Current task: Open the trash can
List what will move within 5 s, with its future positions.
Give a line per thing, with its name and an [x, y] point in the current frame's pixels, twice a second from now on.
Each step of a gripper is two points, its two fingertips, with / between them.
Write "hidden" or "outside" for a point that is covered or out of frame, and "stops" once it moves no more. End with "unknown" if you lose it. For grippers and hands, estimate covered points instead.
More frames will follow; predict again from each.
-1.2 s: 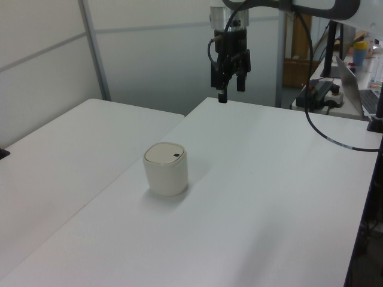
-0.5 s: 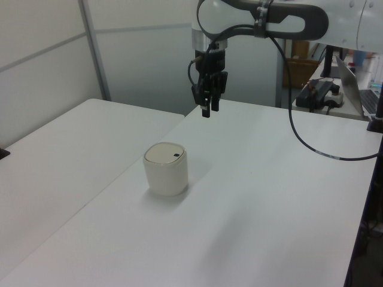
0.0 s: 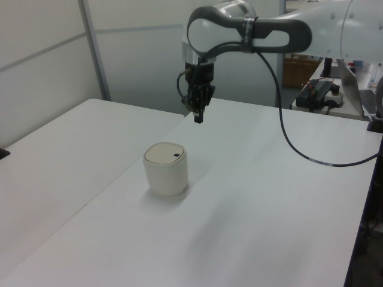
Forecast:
cream trash can lid: [164, 153] [164, 153] [164, 153] [164, 153] [164, 153] [164, 153] [164, 153] [164, 153] [161, 148] [155, 140] [151, 138]
gripper: [199, 121]/[199, 121] [183, 139]/[183, 139] [172, 149]/[172, 149] [171, 148]/[171, 148] [173, 148]/[173, 148] [175, 151]/[174, 151] [173, 155]/[173, 155] [173, 156]/[173, 156] [173, 152]/[172, 153] [189, 124]/[178, 131] [216, 102]/[197, 115]

